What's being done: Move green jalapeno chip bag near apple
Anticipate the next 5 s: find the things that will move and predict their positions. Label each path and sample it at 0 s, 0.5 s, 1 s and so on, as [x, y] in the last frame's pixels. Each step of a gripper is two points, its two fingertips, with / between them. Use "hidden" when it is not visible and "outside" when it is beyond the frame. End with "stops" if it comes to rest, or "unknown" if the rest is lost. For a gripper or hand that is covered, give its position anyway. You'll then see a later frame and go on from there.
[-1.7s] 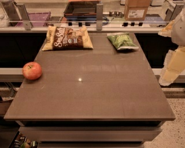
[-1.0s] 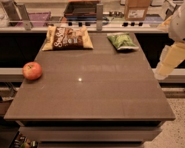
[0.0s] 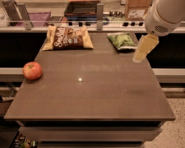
robot gripper: [136, 61]/[144, 18] [133, 56]/[141, 22] [129, 54]/[137, 25] [125, 55]/[133, 27] [121, 55]/[128, 30] [119, 56]/[127, 32] [119, 55]/[127, 32] [118, 51]/[127, 29] [117, 52]/[126, 31] [116, 52]/[125, 33] [116, 50]/[123, 36]

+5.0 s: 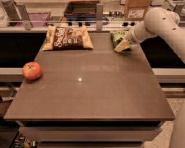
green jalapeno chip bag: [122, 40] [122, 39] [121, 39] [120, 40] [117, 40] [115, 38] [109, 38] [102, 41] [95, 46] [92, 51] [87, 57]
robot gripper: [116, 50]/[123, 36] [119, 45]/[122, 38] [120, 43]/[122, 38] [119, 42]/[121, 37] [120, 39]/[122, 34] [118, 37]/[120, 31] [113, 38]/[115, 32] [106, 41]/[109, 34] [100, 45]/[103, 38] [96, 50]/[99, 43] [90, 56]/[92, 49]

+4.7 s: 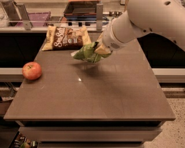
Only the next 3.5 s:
green jalapeno chip bag: [91, 53] [84, 60] [77, 66] [69, 72] [66, 73] [66, 74] [66, 75] [67, 76]
robot gripper: [95, 51]/[97, 44] [88, 59]/[90, 52] [81, 66]/[82, 59] [73, 74]/[75, 66] [70, 77]/[71, 67] [69, 79]/[70, 65] [69, 86]/[70, 59] [69, 91]/[69, 55]

